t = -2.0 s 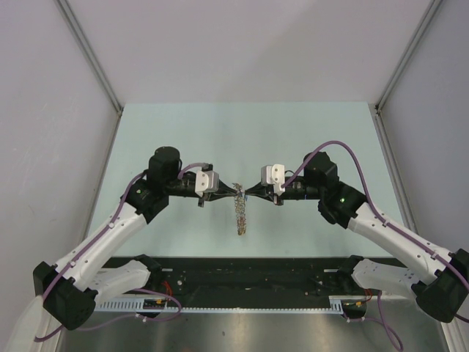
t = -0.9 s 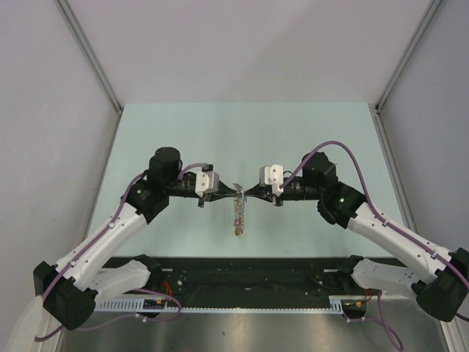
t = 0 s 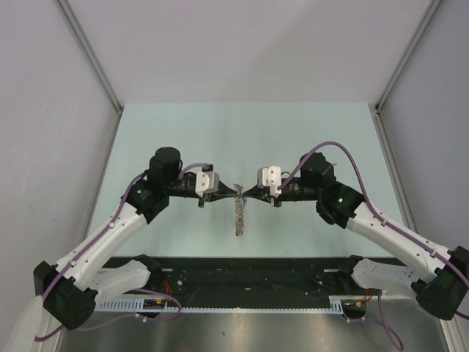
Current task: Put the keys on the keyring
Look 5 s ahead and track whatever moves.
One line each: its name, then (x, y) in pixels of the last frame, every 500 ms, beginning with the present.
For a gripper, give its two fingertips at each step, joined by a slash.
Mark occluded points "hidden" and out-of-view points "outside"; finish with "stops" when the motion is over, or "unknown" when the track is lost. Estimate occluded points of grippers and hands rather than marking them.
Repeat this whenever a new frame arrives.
robot's right gripper: (243, 194)/(243, 194) (241, 195)/(241, 195) (241, 196)/(241, 192) (249, 195)/(250, 187) (249, 193)/(249, 187) (248, 190)/(248, 190) (246, 192)/(246, 192) (246, 193)/(246, 193) (246, 191)/(246, 191) (246, 190)/(246, 190) (250, 187)/(251, 184)

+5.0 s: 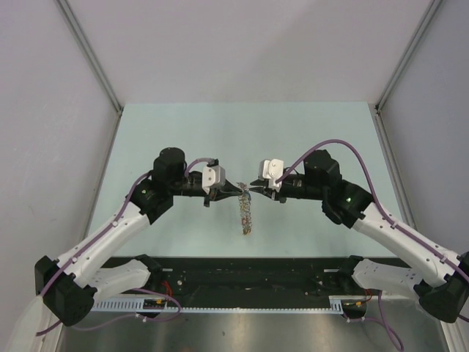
robot's left gripper: (242, 193)/(242, 193) (243, 193)/(243, 193) (243, 193)/(243, 193) (242, 193)/(242, 193) (244, 192)/(244, 192) (242, 192)/(242, 192) (241, 192)/(241, 192) (241, 186)/(241, 186) (242, 183)/(242, 183) stops

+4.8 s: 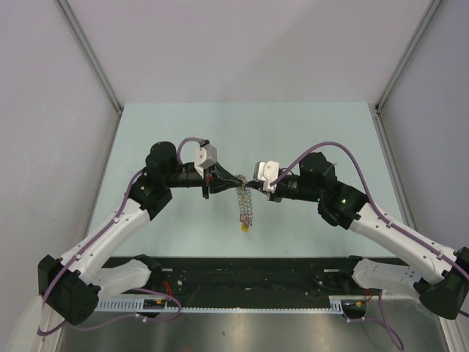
large metal keyring with tagged keys: (245, 201) (240, 206) (238, 210) (239, 214) (241, 213) (244, 206) (242, 202) (240, 199) (238, 206) (236, 214) (234, 214)
key with blue tag: (247, 190) (249, 193) (250, 196) (248, 199) (249, 200) (250, 194) (250, 193) (249, 192) (249, 197) (249, 202) (246, 202)
robot's left gripper: (242, 183)/(242, 183) (240, 181)/(241, 189) (239, 187)/(239, 194) (240, 192)/(240, 197) (243, 196)/(243, 196) (245, 187)/(245, 187) (243, 181)/(243, 181) (240, 179)/(240, 180) (233, 174)/(239, 184) (225, 164)/(236, 186) (229, 169)/(235, 194)
robot's right gripper: (246, 184)/(246, 184) (247, 188)/(247, 188) (246, 191)/(246, 191) (245, 195)/(245, 195) (246, 196)/(246, 196) (250, 190)/(250, 190) (248, 189)/(248, 189) (246, 186)/(246, 186) (245, 189)/(245, 189) (246, 196)/(246, 196) (244, 197)/(244, 197)

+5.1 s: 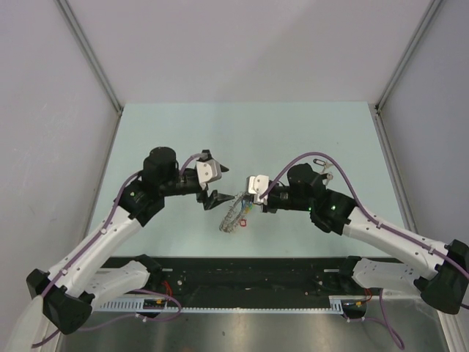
large metal keyring with tagged keys: (234, 213) (233, 220) (235, 223) (236, 223) (238, 221) (240, 215) (241, 211) (240, 214) (239, 206) (233, 195) (232, 189)
key with blue tag: (245, 202) (241, 208) (239, 210) (238, 210) (239, 208) (241, 203) (243, 198) (245, 201) (246, 194) (241, 183) (240, 178)
robot's left gripper: (229, 171)/(234, 196) (231, 185)/(233, 200) (233, 194)/(234, 202) (234, 203)/(234, 206) (235, 202)/(235, 202) (236, 192)/(236, 192) (235, 187)/(236, 188) (214, 162)/(228, 179) (188, 157)/(212, 170) (177, 160)/(202, 170) (173, 160)/(199, 169)
robot's right gripper: (243, 197)/(243, 197) (240, 203)/(240, 203) (238, 204)/(238, 204) (238, 205)/(238, 205) (240, 201)/(240, 201) (242, 197)/(242, 197) (240, 194)/(240, 194) (243, 195)/(243, 195) (247, 189)/(247, 189) (235, 168)/(235, 168) (237, 170)/(237, 170)

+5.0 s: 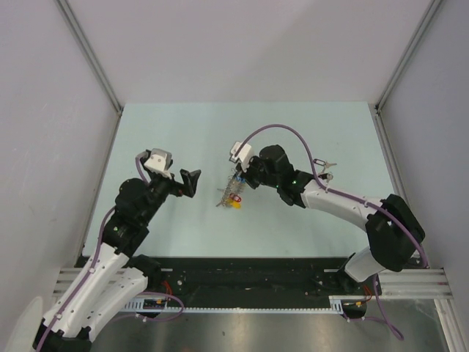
large metal keyring with tagged keys: (232, 189) (238, 200) (248, 199) stops
key with blue tag: (240, 177) (263, 198) (272, 196) (275, 195) (274, 195) (273, 196) (272, 196) hidden hidden hidden hidden
robot's right gripper: (238, 172)/(238, 172) (262, 194)/(262, 194) (273, 190)/(273, 190) (273, 183)/(283, 179) (271, 199)/(277, 197) (264, 204)/(267, 202) (267, 204)/(269, 203) (269, 205)/(271, 204) (274, 204)/(277, 202) (274, 211)/(276, 208) (272, 210)/(274, 206)

